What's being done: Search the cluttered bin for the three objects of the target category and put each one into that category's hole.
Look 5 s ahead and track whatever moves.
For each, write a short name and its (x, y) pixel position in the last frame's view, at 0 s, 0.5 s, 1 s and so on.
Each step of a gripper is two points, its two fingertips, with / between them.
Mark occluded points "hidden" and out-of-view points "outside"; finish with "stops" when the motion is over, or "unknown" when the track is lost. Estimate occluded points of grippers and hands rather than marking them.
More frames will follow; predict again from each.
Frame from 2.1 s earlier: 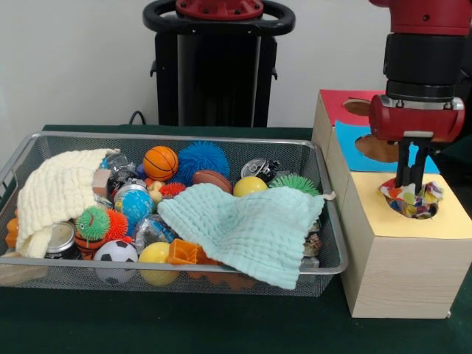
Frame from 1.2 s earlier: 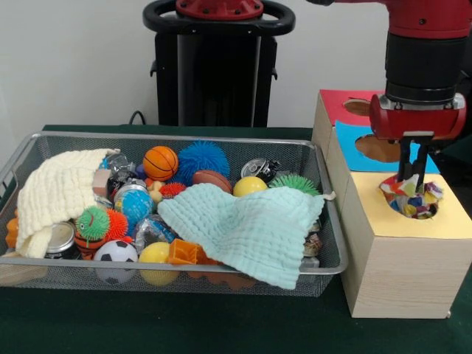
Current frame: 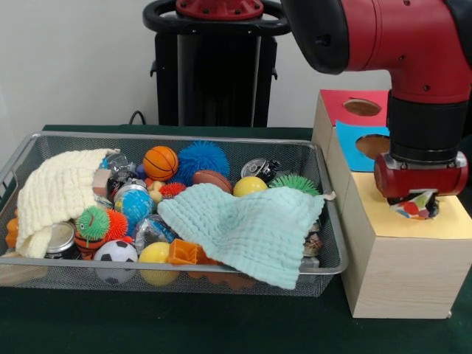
gripper: (408, 240)/(408, 240) (408, 244)/(408, 244) (404, 243)/(404, 243) (396, 215)/(396, 215) (401, 201)/(401, 201) (395, 181)/(395, 181) (396, 131)/(396, 131) (414, 158)/(414, 158) (421, 215)/(421, 215) (408, 228)/(408, 228) (420, 213)/(420, 213)

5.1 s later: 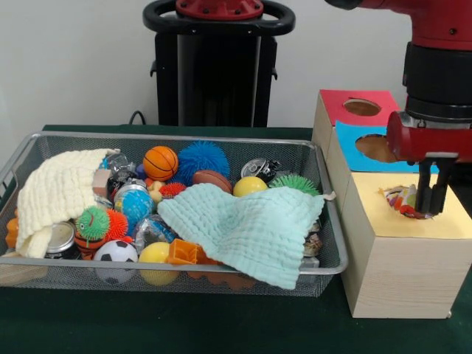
gripper: (421, 213)/(421, 213) (425, 215)/(425, 215) (424, 214)/(424, 214) (423, 213)/(423, 213) (413, 213)/(413, 213) (405, 219)/(405, 219) (394, 235)/(394, 235) (394, 235)/(394, 235) (398, 216)/(398, 216) (412, 190)/(412, 190) (419, 136)/(419, 136)

